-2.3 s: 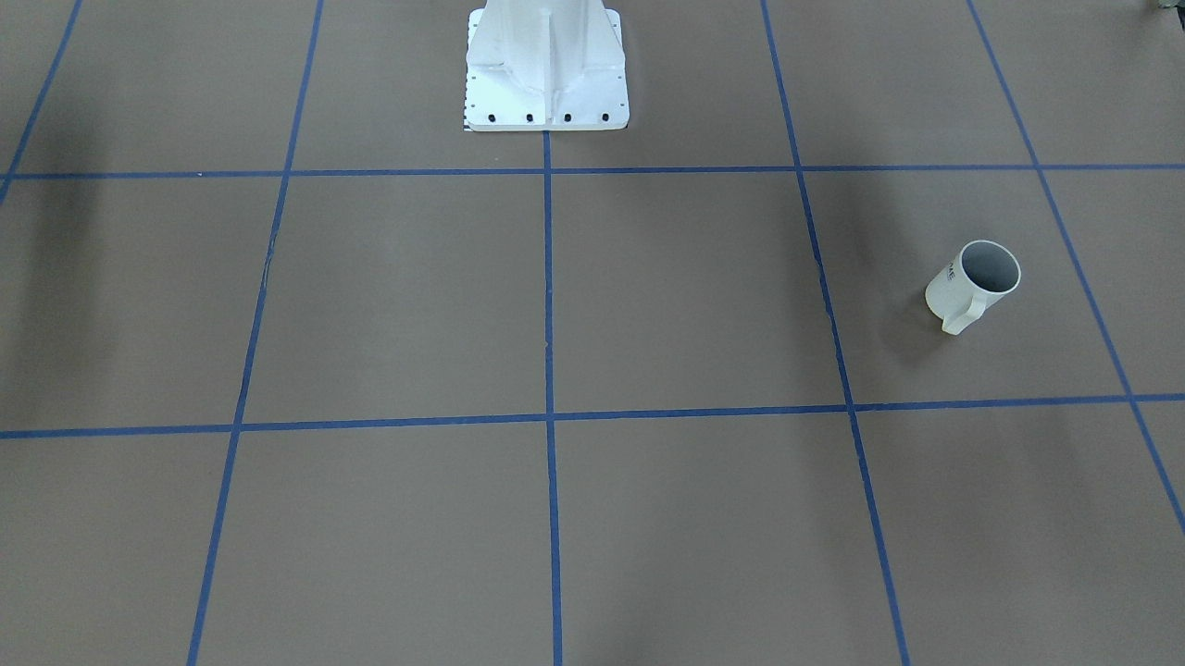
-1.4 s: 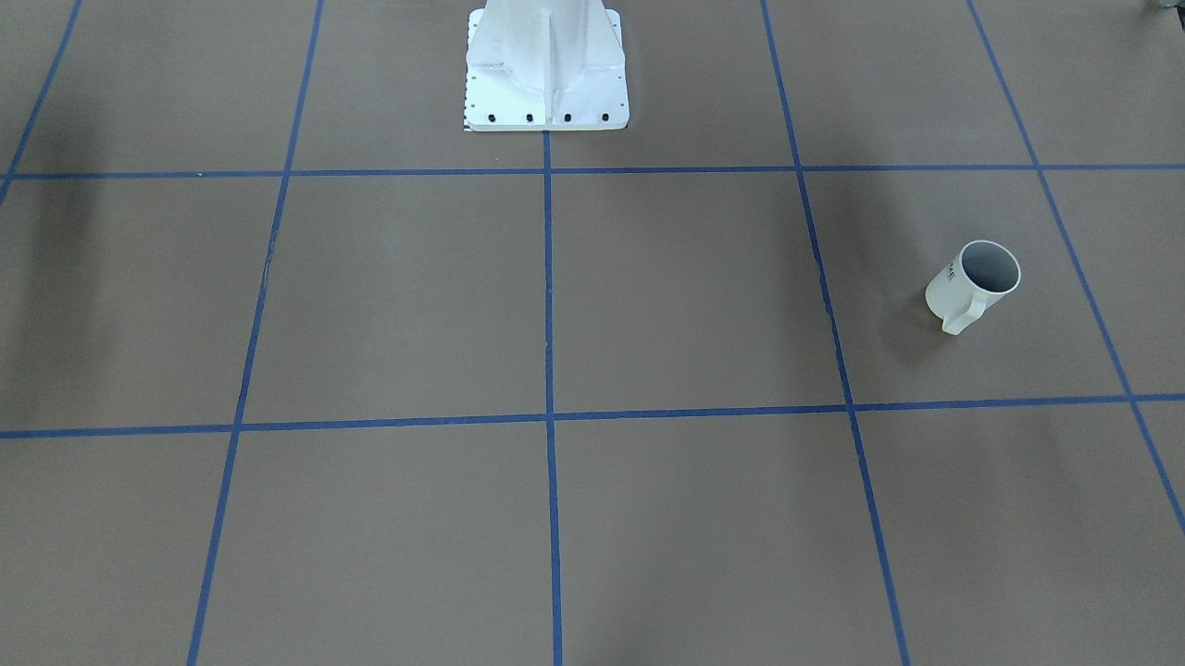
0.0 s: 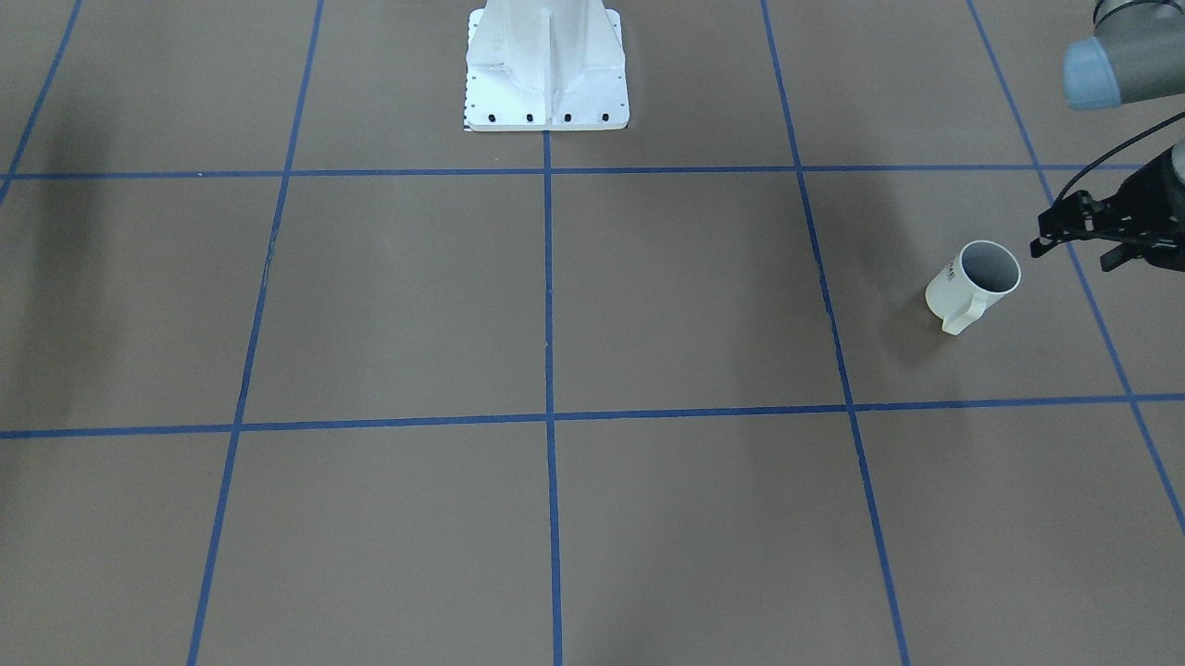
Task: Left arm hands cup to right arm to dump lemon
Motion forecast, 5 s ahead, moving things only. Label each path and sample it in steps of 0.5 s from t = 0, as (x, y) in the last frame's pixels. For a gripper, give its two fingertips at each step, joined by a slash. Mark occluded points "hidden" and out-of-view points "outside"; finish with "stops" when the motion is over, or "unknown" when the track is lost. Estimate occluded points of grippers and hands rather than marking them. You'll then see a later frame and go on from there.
white mug: (972, 287) (972, 287) (970, 285) (961, 277) (923, 277) (846, 282) (746, 283) (634, 309) (543, 331) (506, 341) (484, 340)
yellow-green lemon: hidden hidden hidden hidden hidden hidden hidden hidden (538, 335) (502, 348) (480, 347)
robot's left gripper: (1101, 265)/(1035, 251) (1053, 265)/(989, 250) (1035, 271)/(979, 257) (1002, 274)/(994, 272) (955, 278)/(952, 277) (887, 277)/(884, 277) (773, 265)/(770, 266) (660, 279)/(658, 281) (564, 300)/(561, 303) (527, 311)/(525, 314) (500, 304)/(499, 307)
robot's right gripper: outside outside outside outside outside outside (9, 295)/outside (129, 340)/(42, 375) (271, 347)/(188, 379) (390, 317)/(312, 346) (455, 299)/(379, 325)

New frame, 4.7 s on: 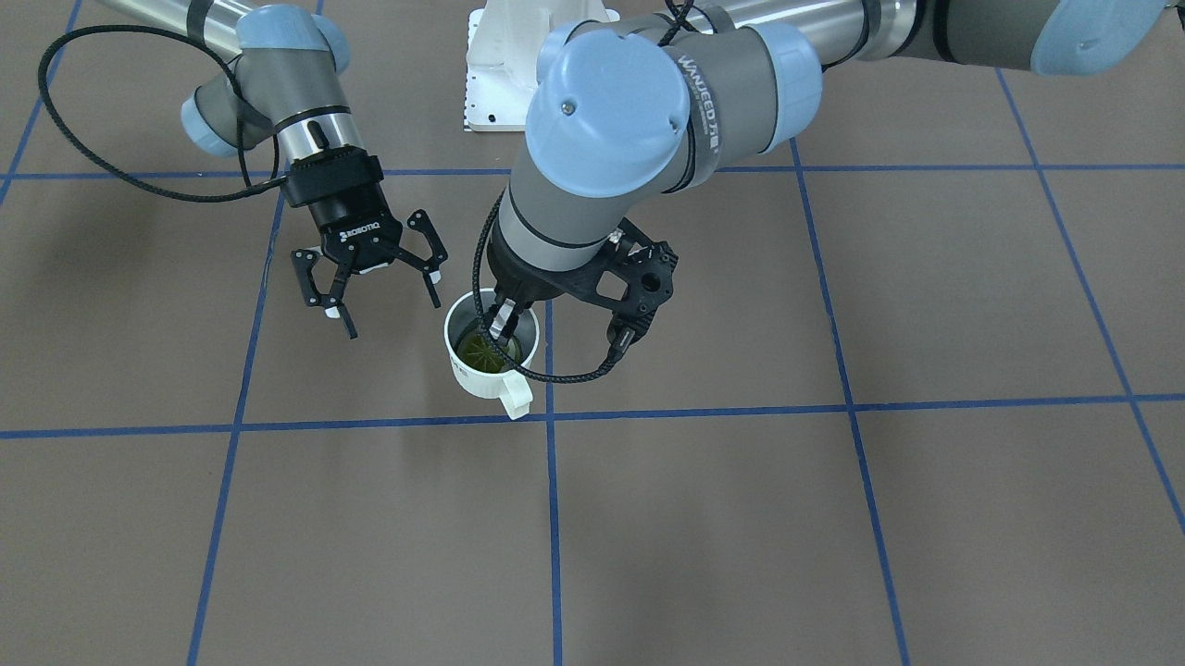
white mug: (491, 346) (479, 336) (468, 327) (462, 317) (458, 309) (453, 300) (448, 293) (444, 289) (441, 289) (430, 290) (418, 292)
yellow-green lemon: (487, 353) (476, 343) (464, 332) (459, 324) (455, 315) (452, 307) (447, 299) (444, 294) (440, 295) (430, 296) (420, 297)
robot's left gripper: (509, 308)/(507, 311) (495, 300)/(493, 304) (485, 287)/(483, 291) (479, 279)/(478, 283) (477, 271)/(475, 275) (471, 262)/(469, 265) (464, 252)/(463, 255) (463, 250)/(462, 253) (464, 249)/(462, 253) (470, 222)/(448, 261) (501, 216)/(457, 290)
robot's right gripper: (427, 306)/(351, 334) (466, 293)/(390, 319) (482, 285)/(407, 312) (490, 280)/(414, 307) (488, 282)/(411, 308) (486, 284)/(409, 309) (484, 287)/(407, 312) (484, 288)/(406, 312) (481, 292)/(412, 314) (481, 291)/(412, 313) (469, 296)/(400, 317)

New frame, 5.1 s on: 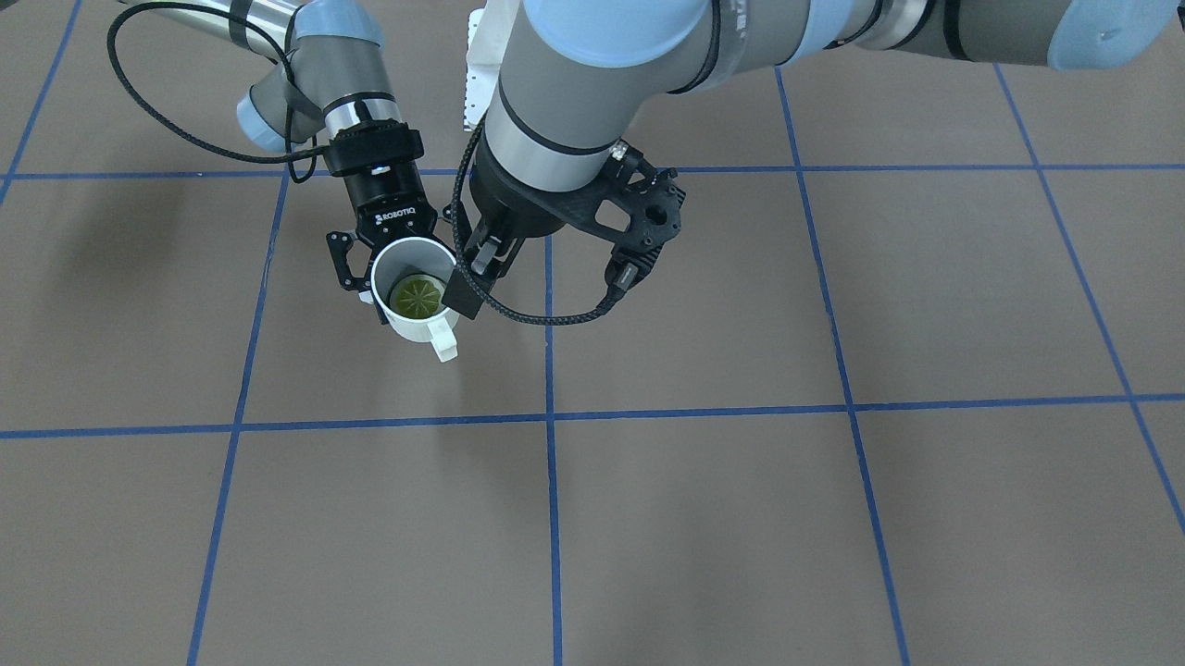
white mug: (415, 292) (270, 294) (126, 296) (2, 298) hidden hidden hidden hidden hidden hidden hidden
robot's left gripper: (512, 226)/(466, 299) (544, 252)/(494, 325) (563, 266)/(515, 339) (577, 280)/(531, 351) (577, 282)/(530, 352) (570, 279)/(522, 348) (566, 278)/(518, 346) (554, 270)/(503, 339) (537, 261)/(483, 329) (547, 249)/(490, 320) (558, 250)/(500, 320)
robot's right gripper: (455, 299)/(385, 320) (311, 319)/(237, 338) (115, 318)/(34, 328) (7, 304)/outside outside outside outside outside outside outside outside

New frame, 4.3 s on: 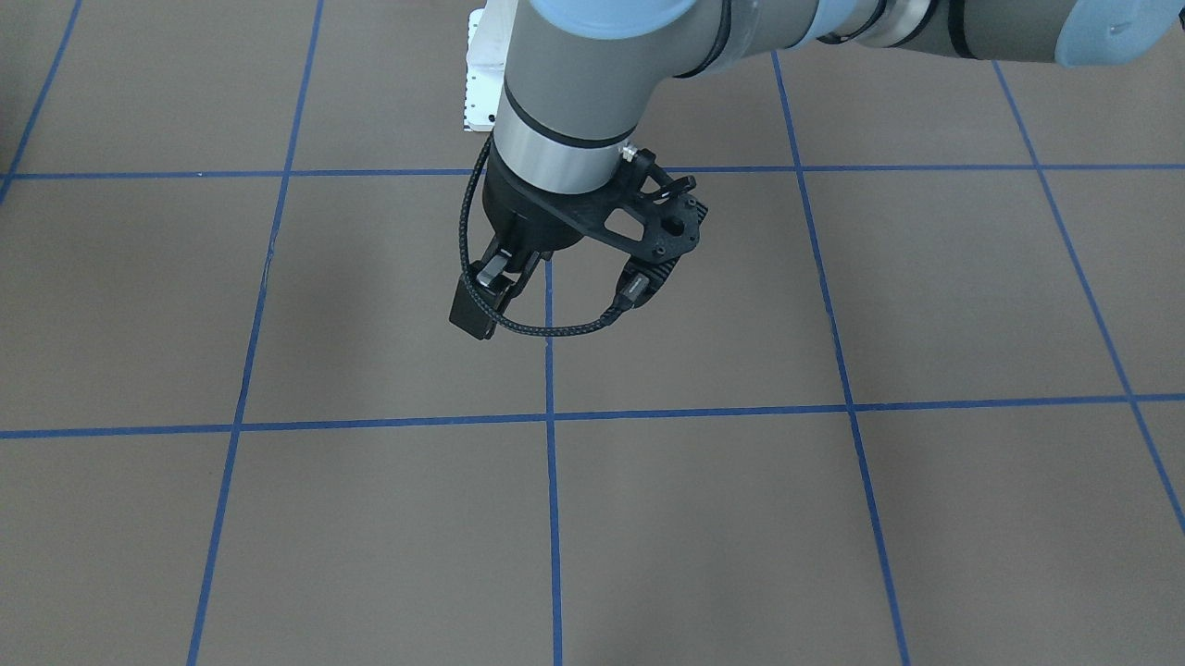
white mug: hidden hidden hidden hidden hidden hidden hidden (4, 361) (127, 371) (270, 383) (392, 349)
robot's left gripper: (539, 257)/(483, 327) (556, 249)/(498, 319) (561, 253)/(502, 322) (562, 257)/(503, 326) (558, 250)/(496, 319) (559, 253)/(498, 321) (555, 254)/(496, 320) (569, 266)/(504, 325) (612, 299)/(537, 346) (634, 316)/(555, 355) (613, 312)/(534, 345)
robot's right gripper: outside outside outside outside outside outside outside outside/(3, 365) (128, 397)/(109, 409) (319, 391)/(265, 400) (462, 357)/(397, 361)

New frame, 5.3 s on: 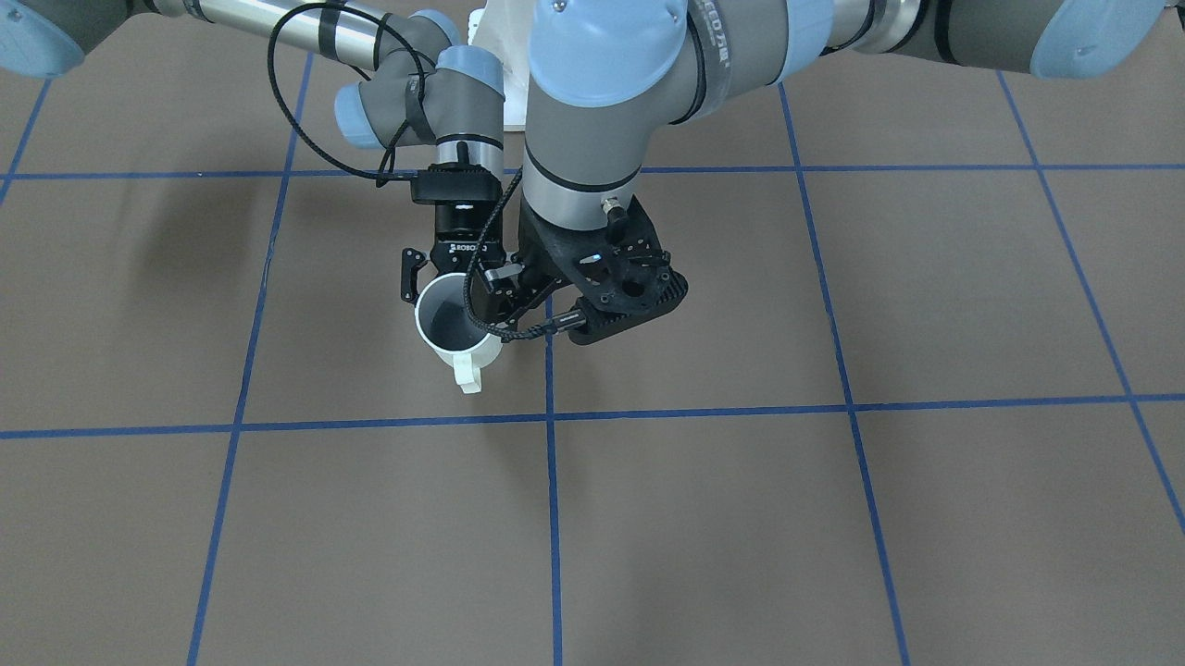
white mug: (459, 326) (475, 321) (492, 316) (496, 312) (495, 309) (494, 306) (493, 305) (493, 304) (493, 306) (494, 309) (523, 314)
robot's left gripper: (593, 302)/(514, 331) (575, 264)/(498, 294) (552, 235)/(483, 260) (552, 245)/(486, 269) (549, 255)/(497, 273) (547, 261)/(505, 276) (541, 264)/(511, 275) (537, 266)/(514, 274) (528, 268)/(525, 270) (528, 268)/(525, 269) (540, 278)/(537, 279)
robot's right gripper: (496, 340)/(428, 340) (521, 337)/(452, 333) (525, 336)/(456, 332) (527, 327)/(457, 325) (528, 322)/(458, 320) (526, 318)/(456, 317) (526, 317)/(456, 316) (526, 317)/(456, 316) (527, 315)/(455, 314) (524, 313)/(446, 311) (515, 316)/(439, 314)

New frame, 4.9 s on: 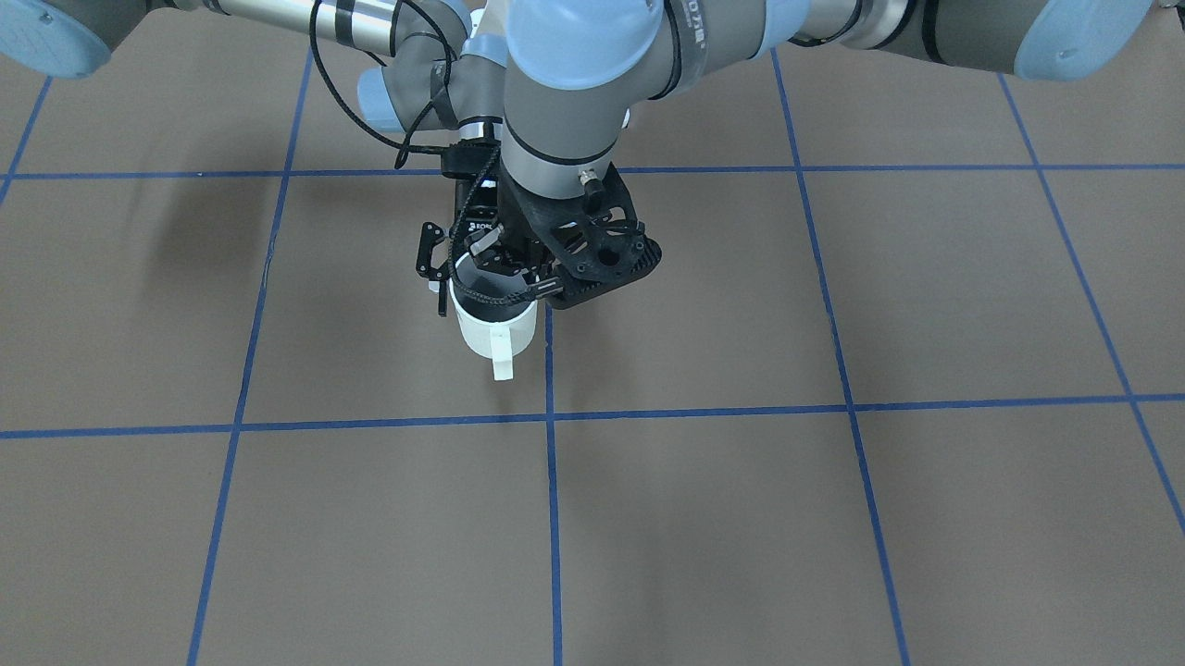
white mug: (494, 311) (594, 321) (694, 330) (804, 330) (894, 316) (964, 297) (979, 288) stops
robot's left gripper: (533, 274)/(530, 275) (581, 292)/(578, 292) (720, 307)/(717, 307) (846, 312)/(844, 312) (957, 306)/(955, 306) (1012, 287)/(1010, 286) (1028, 276)/(1026, 276) (1034, 266)/(1032, 266) (1033, 267)/(1031, 266) (1028, 268)/(1026, 267) (1022, 269)/(1019, 269)
robot's right gripper: (516, 314)/(441, 312) (494, 334)/(417, 334) (420, 365)/(339, 371) (276, 397)/(188, 407) (78, 373)/outside outside outside outside stops

